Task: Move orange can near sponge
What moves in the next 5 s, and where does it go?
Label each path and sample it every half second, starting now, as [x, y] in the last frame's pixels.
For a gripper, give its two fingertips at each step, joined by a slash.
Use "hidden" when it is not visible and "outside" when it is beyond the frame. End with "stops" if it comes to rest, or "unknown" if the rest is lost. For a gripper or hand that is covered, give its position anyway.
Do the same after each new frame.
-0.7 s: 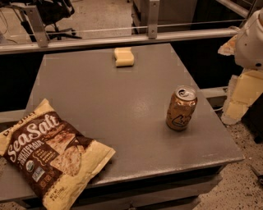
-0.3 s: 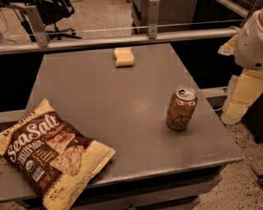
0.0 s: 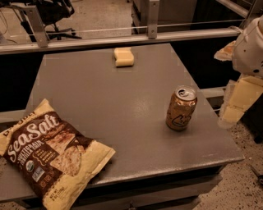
orange soda can: [181, 109] [181, 109] [181, 109] [180, 110] [179, 110] [186, 96] [189, 90] [185, 84] [173, 70] [159, 50] [153, 41]
robot gripper: [224, 125]/[215, 57] [203, 134]/[200, 73] [188, 133]/[190, 81] [177, 126]/[181, 86] [165, 119]/[173, 90] [171, 100]/[179, 76] [173, 93]/[181, 70] [170, 86]/[178, 65] [159, 71]/[168, 52] [147, 49]/[155, 33] [142, 41]/[149, 25]

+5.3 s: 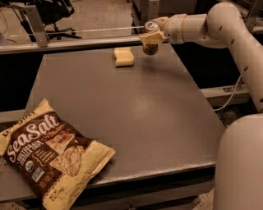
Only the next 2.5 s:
orange soda can: [151, 38] [144, 39] [142, 41] [142, 46] [143, 48] [143, 48]
robot gripper: [140, 37]/[147, 23] [134, 38]/[141, 24] [131, 41]/[137, 26] [129, 47]/[138, 26] [132, 51]/[146, 23] [135, 53]/[151, 22]

